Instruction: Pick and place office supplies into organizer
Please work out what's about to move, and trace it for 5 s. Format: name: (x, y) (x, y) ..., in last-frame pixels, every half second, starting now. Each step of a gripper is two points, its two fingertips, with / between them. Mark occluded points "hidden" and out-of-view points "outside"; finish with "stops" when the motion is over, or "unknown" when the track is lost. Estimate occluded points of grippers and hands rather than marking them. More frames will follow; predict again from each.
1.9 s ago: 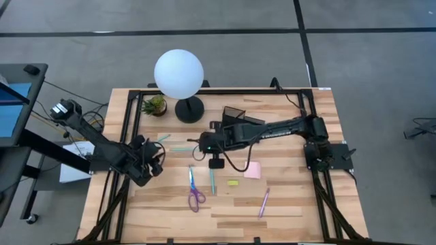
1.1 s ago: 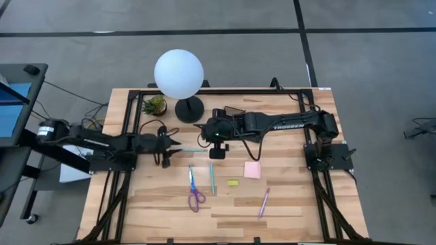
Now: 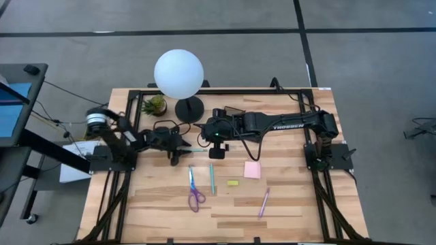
teal pencil: (189, 150) (189, 150) (189, 148) (191, 147) (204, 150) (203, 153) (203, 156) (206, 156) (207, 156) (208, 155) (215, 151)
robot's left gripper: (190, 147)/(190, 153) (192, 148)/(193, 152) (193, 151)/(193, 153) (195, 151)/(195, 151) (196, 153)/(197, 153) (199, 156)/(199, 156) (203, 156)/(203, 156) (207, 158)/(207, 158) (209, 158)/(209, 158) (209, 157)/(209, 159) (210, 149)/(209, 152)
robot's right gripper: (206, 135)/(206, 134) (207, 135)/(207, 135) (207, 135)/(207, 135) (209, 136)/(209, 136) (210, 158)/(210, 153) (206, 159)/(207, 153) (204, 160)/(204, 153) (208, 159)/(209, 152) (210, 158)/(210, 155) (210, 158)/(210, 157) (219, 154)/(219, 154)

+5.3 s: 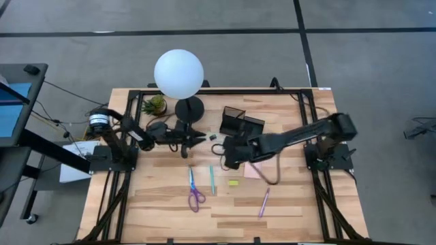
teal pencil: (225, 146) (243, 120) (234, 109) (234, 111) (234, 113) (236, 114) stops
teal pencil: (155, 144) (155, 144) (155, 144) (155, 144) (155, 144) hidden (155, 144) (158, 145) (162, 147) (166, 150) (170, 159)
robot's left gripper: (206, 135)/(206, 139) (204, 136)/(204, 140) (204, 134)/(204, 138) (203, 136)/(204, 139) (199, 135)/(200, 138) (191, 134)/(192, 137) (164, 132)/(166, 135) (160, 135)/(163, 138) (162, 137)/(165, 139) (171, 141)/(171, 141) (183, 142)/(183, 142)
robot's right gripper: (229, 140)/(229, 139) (252, 126)/(252, 125) (253, 119)/(253, 118) (246, 119)/(247, 116) (242, 107)/(243, 100) (240, 106)/(243, 99) (230, 123)/(232, 116) (227, 133)/(229, 127) (227, 133)/(229, 127) (228, 133)/(230, 127) (225, 138)/(227, 132)

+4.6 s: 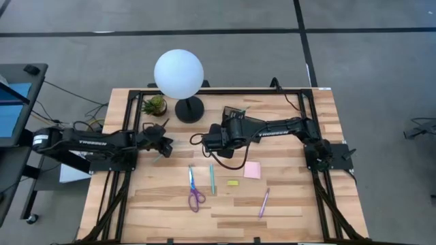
teal pencil: (167, 150) (171, 161) (176, 167) (178, 168) (178, 168) (178, 168) (174, 163) (171, 155) (171, 149) stops
robot's left gripper: (174, 140)/(174, 140) (186, 141)/(186, 141) (199, 138)/(199, 138) (205, 158)/(205, 158) (183, 171)/(183, 171) (177, 177)/(177, 177) (176, 175)/(176, 175) (164, 168)/(164, 168) (160, 166)/(160, 166) stops
robot's right gripper: (228, 133)/(230, 127) (222, 141)/(224, 135) (224, 162)/(226, 158) (231, 159)/(235, 154) (225, 156)/(227, 151) (215, 150)/(215, 145) (194, 153)/(193, 148) (180, 151)/(178, 147) (178, 149)/(176, 144) (181, 148)/(179, 144) (180, 152)/(179, 149)

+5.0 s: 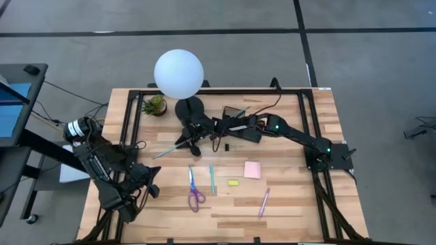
teal pencil: (170, 149) (170, 149) (170, 149) (173, 154) (176, 159) (176, 148) (178, 140) (181, 138) stops
robot's left gripper: (160, 166)/(160, 166) (160, 166)/(160, 166) (160, 166)/(160, 166) (158, 164)/(158, 164) (157, 158)/(157, 158) (159, 158)/(161, 161) (157, 157)/(160, 161) (157, 145)/(161, 147) (170, 144)/(172, 146) (168, 138)/(171, 140) (172, 141)/(175, 142)
robot's right gripper: (180, 152)/(179, 149) (182, 153)/(181, 150) (181, 152)/(181, 150) (174, 157)/(174, 156) (182, 157)/(182, 157) (178, 164)/(178, 162) (177, 162)/(177, 158) (190, 152)/(190, 147) (204, 141)/(204, 135) (207, 157)/(206, 152) (209, 157)/(209, 152)

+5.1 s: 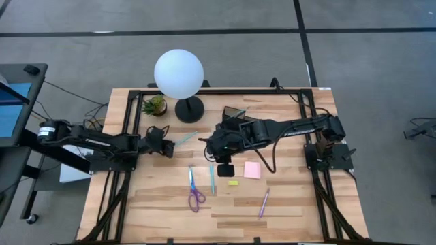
teal pencil: (183, 140) (189, 146) (191, 150) (191, 150) (191, 150) (190, 150) (189, 151) (189, 151) (189, 151) (189, 153) (193, 160)
robot's left gripper: (173, 143)/(175, 144) (182, 145)/(184, 147) (198, 155)/(199, 158) (181, 160)/(183, 163) (178, 157)/(180, 160) (178, 158)/(180, 161) (177, 159)/(179, 162) (177, 158)/(179, 161) (177, 157)/(180, 160) (179, 159)/(180, 159) (187, 164)/(188, 165)
robot's right gripper: (211, 158)/(210, 152) (214, 160)/(214, 155) (222, 175)/(222, 169) (229, 166)/(230, 161) (227, 163)/(228, 159) (227, 164)/(228, 159) (227, 164)/(228, 159) (227, 164)/(228, 159) (227, 164)/(228, 159) (224, 164)/(225, 160) (221, 172)/(221, 167)

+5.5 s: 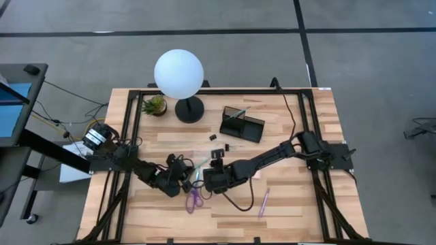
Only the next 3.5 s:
teal pencil: (196, 167) (203, 165) (204, 163) (204, 163) (204, 164) (209, 156) (221, 137) (232, 117)
robot's left gripper: (195, 169)/(195, 169) (201, 168)/(201, 168) (202, 168)/(202, 168) (200, 167)/(201, 167) (200, 167)/(201, 167) (200, 164)/(201, 167) (191, 146)/(193, 151) (179, 142)/(182, 146)
robot's right gripper: (211, 169)/(210, 164) (205, 171)/(204, 167) (205, 167)/(204, 163) (206, 164)/(206, 160) (207, 165)/(206, 161) (208, 165)/(207, 164) (211, 156)/(211, 155) (222, 103)/(222, 103)

